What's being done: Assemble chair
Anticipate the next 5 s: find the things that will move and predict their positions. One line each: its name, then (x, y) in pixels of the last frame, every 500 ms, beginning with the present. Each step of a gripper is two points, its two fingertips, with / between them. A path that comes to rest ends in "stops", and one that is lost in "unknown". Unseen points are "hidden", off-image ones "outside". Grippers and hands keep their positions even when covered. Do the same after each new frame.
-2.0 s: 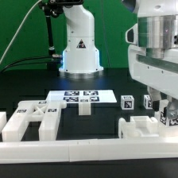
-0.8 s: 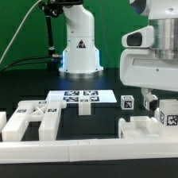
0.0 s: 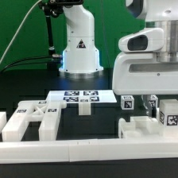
white chair leg: (169, 119) (169, 119) (169, 119) (166, 119) (162, 119) stops
white chair seat: (148, 130) (148, 130) (148, 130) (145, 127) (143, 129) stops
gripper: (154, 117)/outside (161, 116)/(176, 118) (163, 114)/(174, 119) (166, 114)/(168, 120) (166, 112)/(167, 122) (152, 90)/(158, 99) (151, 90)/(156, 99) (129, 84)/(142, 91) (122, 86)/(144, 90) (103, 95)/(132, 98) (94, 100)/(123, 99)

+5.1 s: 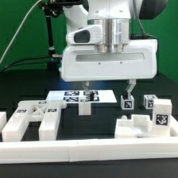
white chair leg: (85, 106) (85, 106) (85, 106) (85, 106) (85, 106) (84, 106) (84, 103) (87, 93) (101, 83) (131, 80) (134, 84)
gripper: (92, 101)/(121, 99) (74, 99)/(102, 98) (74, 99)/(102, 98) (70, 97)/(97, 98) (71, 104)/(97, 105) (77, 105)/(90, 106) (77, 105)/(88, 106) (85, 87)/(97, 89) (89, 82)/(102, 84) (132, 67)/(147, 69) (128, 77)/(143, 77)

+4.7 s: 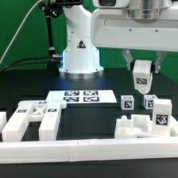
white chair leg: (143, 76) (128, 88) (137, 90) (126, 96) (127, 101) (128, 108) (128, 111) (127, 112) stops
gripper: (136, 70)/(151, 71) (122, 79)/(137, 79) (129, 80)/(144, 79) (118, 85)/(133, 86) (118, 89)/(133, 89) (120, 96)/(135, 96) (119, 102)/(135, 103) (118, 104)/(138, 104) (110, 103)/(145, 104) (110, 95)/(146, 95) (106, 99)/(141, 100)

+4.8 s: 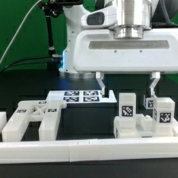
white chair leg: (164, 117) (163, 117) (163, 117) (165, 117) (168, 118) (169, 119) (170, 118) (170, 118) (170, 118) stops
white chair leg: (127, 113) (126, 113) (126, 113) (129, 114) (132, 116) (134, 116) (135, 114) (137, 113) (135, 115) (133, 117) (133, 117)
white chair seat: (143, 128) (142, 128) (142, 128) (143, 129) (146, 130) (148, 130) stops
gripper: (110, 96)/(145, 97) (107, 100)/(143, 101) (115, 101)/(136, 102) (118, 101)/(134, 103) (127, 103)/(137, 106) (127, 104)/(132, 108) (121, 105)/(147, 110) (116, 108)/(151, 110) (121, 109)/(153, 110) (128, 109)/(144, 111) (129, 110)/(137, 114)

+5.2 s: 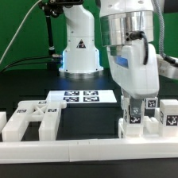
gripper: (131, 110)/(135, 114) (122, 109)/(149, 114) (115, 112)/(152, 112) (123, 113)/(142, 113) (122, 112)/(135, 114) (124, 110)/(128, 115) (115, 108)/(140, 113) (110, 110)/(146, 111) (119, 112)/(141, 113) (124, 111)/(137, 114) (135, 110)/(135, 115)

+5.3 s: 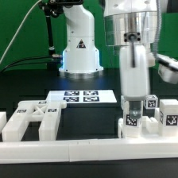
gripper: (134, 109)/(135, 115) (123, 112)/(150, 117) (115, 114)/(150, 116) (125, 114)/(139, 116) (129, 113)/(135, 117) (137, 114)/(134, 119) (136, 113)/(134, 120) (128, 110)/(147, 119) (118, 113)/(151, 117) (125, 114)/(140, 117) (128, 113)/(135, 118)

